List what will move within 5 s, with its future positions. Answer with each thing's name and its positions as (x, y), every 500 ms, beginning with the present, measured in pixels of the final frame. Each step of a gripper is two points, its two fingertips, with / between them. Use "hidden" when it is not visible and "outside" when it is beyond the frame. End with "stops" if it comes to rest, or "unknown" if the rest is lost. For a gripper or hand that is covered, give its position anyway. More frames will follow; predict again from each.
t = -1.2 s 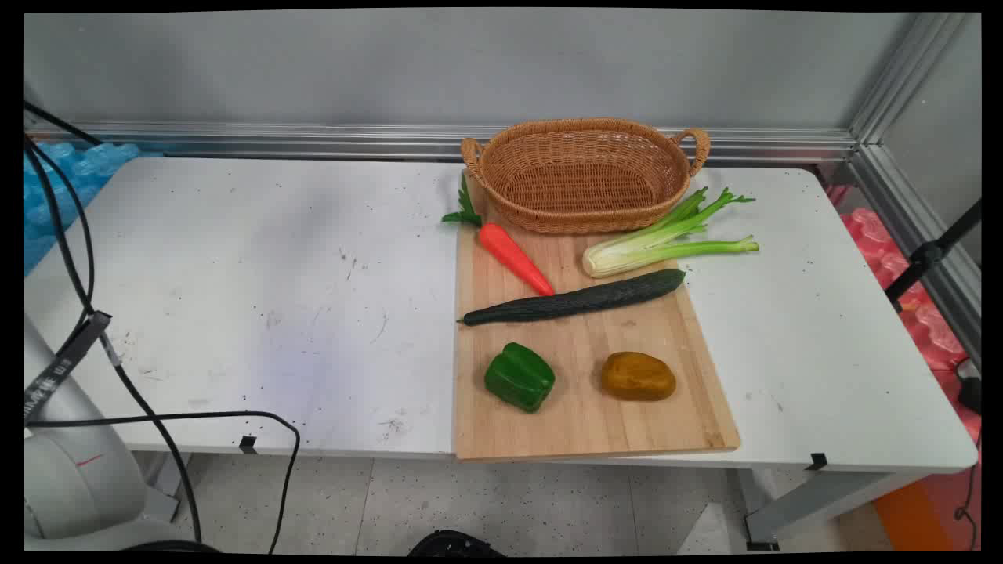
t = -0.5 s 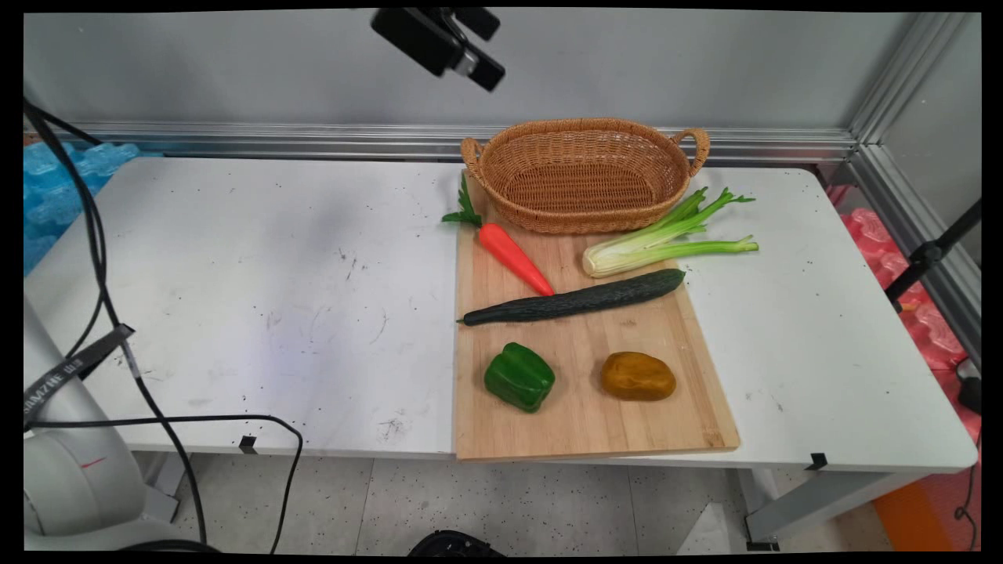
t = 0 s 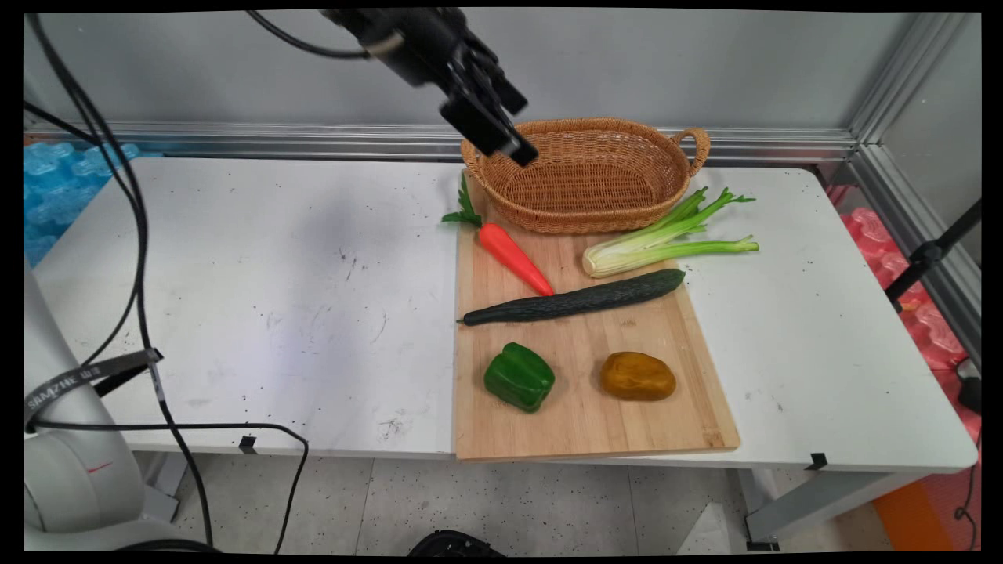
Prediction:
dark green cucumber: (575, 299) (575, 299) (575, 299) (575, 299) (575, 299) (575, 301) (579, 290) (580, 248) (565, 170) (541, 116) (536, 108)
black robot gripper: (528, 158)/(520, 107) (552, 228)/(541, 176) (565, 278)/(555, 227) (574, 308)/(566, 259) (581, 321)/(571, 277) (576, 320)/(569, 287) (575, 303)/(570, 279) (574, 260)/(569, 237) (563, 180)/(557, 159) (543, 126)/(537, 106) (540, 119)/(536, 98)

